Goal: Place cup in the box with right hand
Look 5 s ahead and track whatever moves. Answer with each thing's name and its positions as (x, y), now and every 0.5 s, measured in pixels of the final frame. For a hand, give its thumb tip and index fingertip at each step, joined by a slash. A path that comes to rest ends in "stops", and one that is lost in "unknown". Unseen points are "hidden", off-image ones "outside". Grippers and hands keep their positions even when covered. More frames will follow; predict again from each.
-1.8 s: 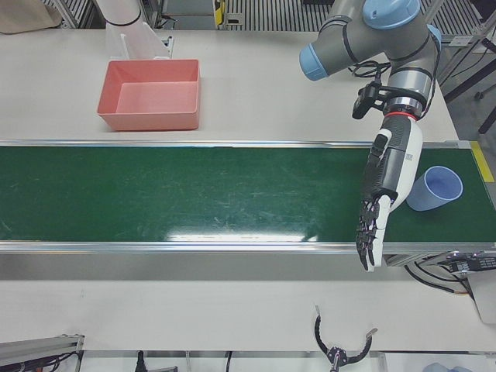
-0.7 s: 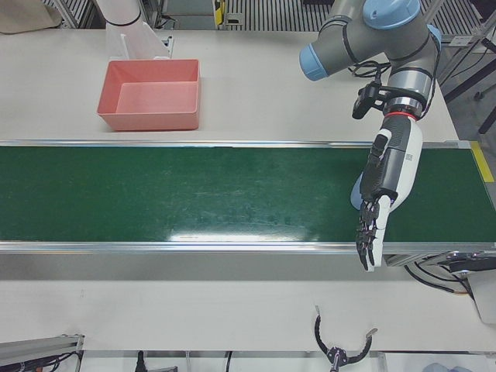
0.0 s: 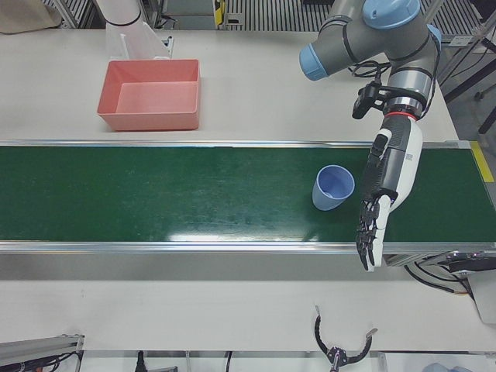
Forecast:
blue plastic cup: (332, 188) (305, 187) (277, 187) (247, 187) (217, 186) (187, 186) (157, 186) (127, 186) (96, 186) (68, 186) (41, 186)

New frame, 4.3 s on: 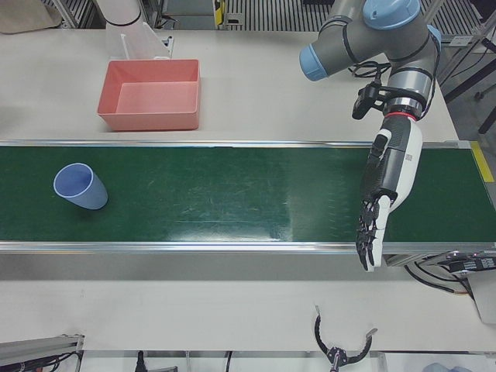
blue plastic cup: (81, 186) (54, 186) (28, 187) (2, 187) hidden hidden hidden hidden hidden hidden hidden

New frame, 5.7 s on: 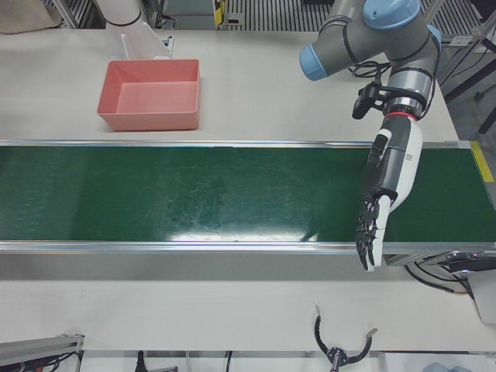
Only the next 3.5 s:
blue plastic cup: hidden hidden (86, 58) (112, 72) (138, 86) (142, 84) stops
left robot hand: outside outside (61, 42)/(92, 67) (59, 31)/(84, 65) (57, 19)/(76, 63) outside outside outside

